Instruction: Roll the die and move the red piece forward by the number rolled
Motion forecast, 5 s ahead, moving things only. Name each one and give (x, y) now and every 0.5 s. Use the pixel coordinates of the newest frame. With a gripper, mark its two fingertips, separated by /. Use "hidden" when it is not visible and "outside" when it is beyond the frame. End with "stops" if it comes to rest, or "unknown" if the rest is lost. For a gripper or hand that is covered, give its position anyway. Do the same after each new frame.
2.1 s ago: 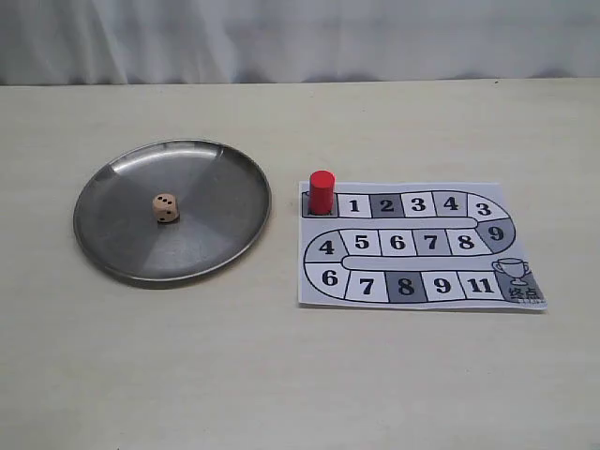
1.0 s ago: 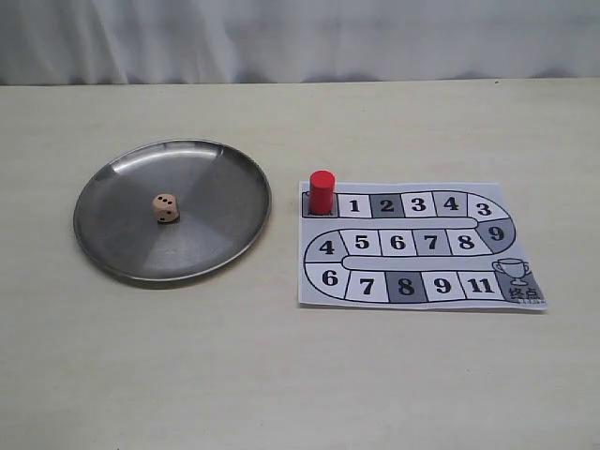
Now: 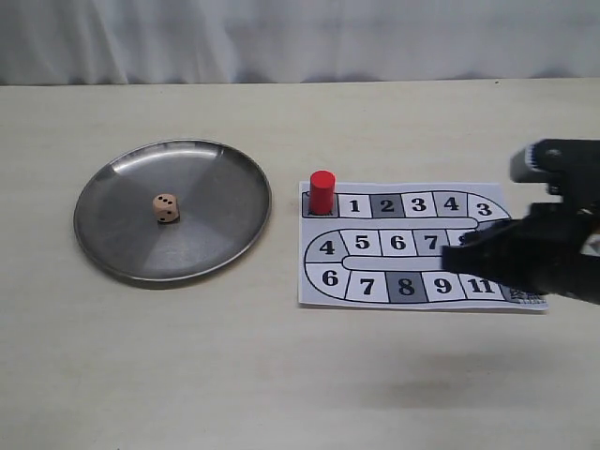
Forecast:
wooden die: (166, 208) (166, 208) (166, 208) hidden hidden hidden (417, 209) (420, 212) (420, 212) (420, 212) hidden
robot's right gripper: (470, 245)/(475, 245) (205, 193)/(253, 173) (136, 214)/(179, 191) (152, 197)/(180, 178) (266, 128)/(296, 115) (392, 182)/(423, 178) (387, 194)/(419, 190) (377, 194)/(428, 187) (384, 152)/(438, 143) (337, 137)/(389, 114) (398, 202)/(450, 189)

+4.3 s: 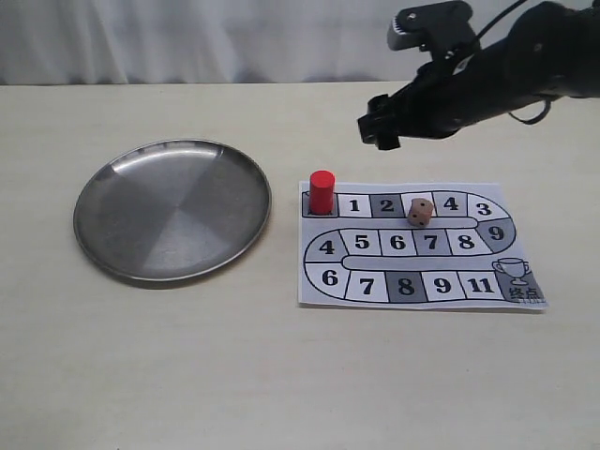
red cylindrical game piece: (322, 192) (322, 192) (322, 192) (322, 192) (325, 190) (327, 187) (336, 153) (346, 131) (352, 158) (357, 185) (358, 193)
robot's right gripper: (366, 133)/(421, 119) (360, 159)/(411, 139) (405, 246)/(453, 230) (384, 235)/(431, 223) (294, 168)/(338, 147) (311, 188)/(333, 176) (310, 133)/(334, 122) (338, 171)/(362, 160) (342, 193)/(364, 182) (341, 193)/(364, 183) (341, 198)/(363, 187)

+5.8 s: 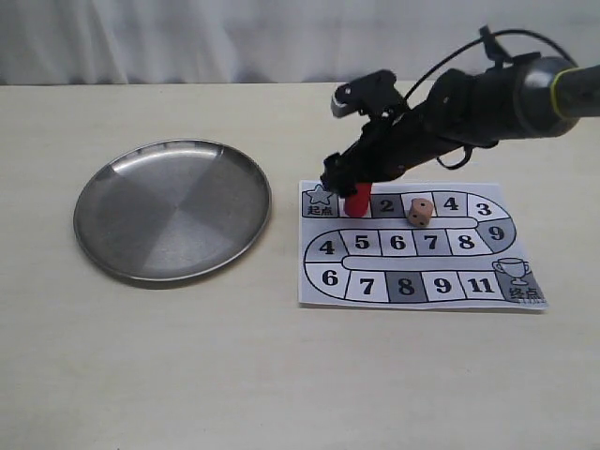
robot's right gripper: (326, 184)/(374, 161) outside (494, 151)/(499, 148) (533, 305)/(537, 302) (562, 304)/(567, 301) (596, 293)/outside (598, 292)/outside outside outside stops

